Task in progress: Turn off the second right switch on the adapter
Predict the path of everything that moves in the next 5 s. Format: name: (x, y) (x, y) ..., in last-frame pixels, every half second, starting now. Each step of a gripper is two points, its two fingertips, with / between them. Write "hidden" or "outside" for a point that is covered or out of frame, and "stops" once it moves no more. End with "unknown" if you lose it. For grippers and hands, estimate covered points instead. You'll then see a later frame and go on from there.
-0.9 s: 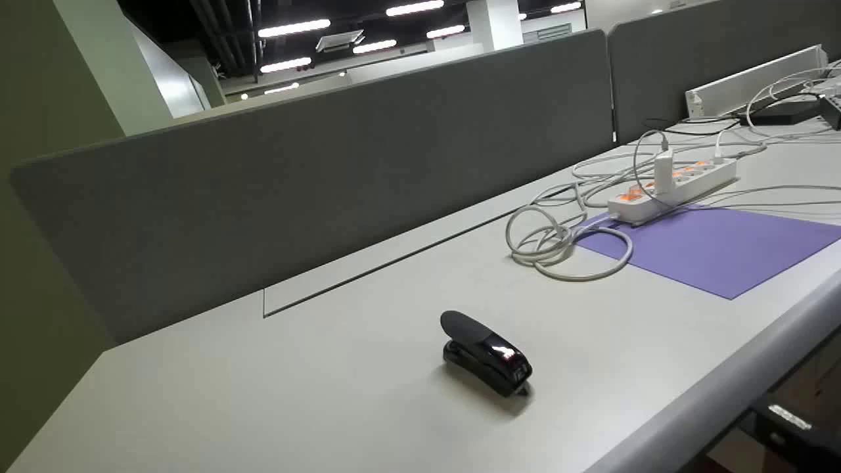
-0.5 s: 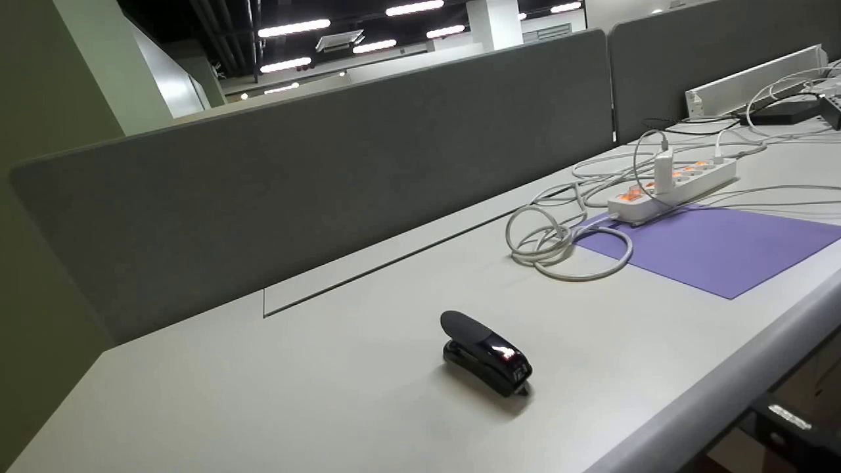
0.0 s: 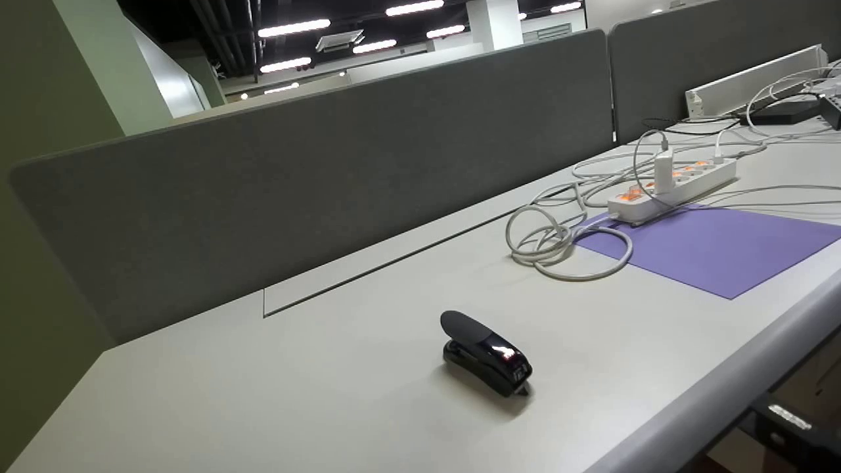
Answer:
black robot gripper: outside (509, 16)/(578, 0) (552, 33)/(619, 15) (599, 51)/(663, 30) (682, 28)/(743, 4) (695, 37)/(748, 17) (695, 42)/(742, 24) (695, 58)/(731, 44) (695, 78)/(717, 70) (689, 102)/(696, 100) (670, 127)/(675, 126)

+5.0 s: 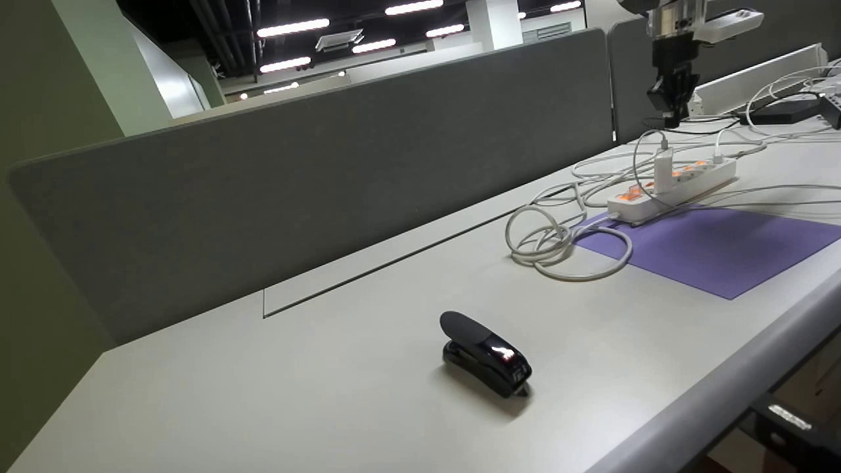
black robot gripper: (670, 127)/(675, 126) (668, 136)/(673, 135) (674, 151)/(679, 149) (680, 166)/(685, 165) (681, 168)/(687, 167) (677, 165)/(683, 164) (673, 167)/(678, 166) (674, 170)/(679, 168) stops

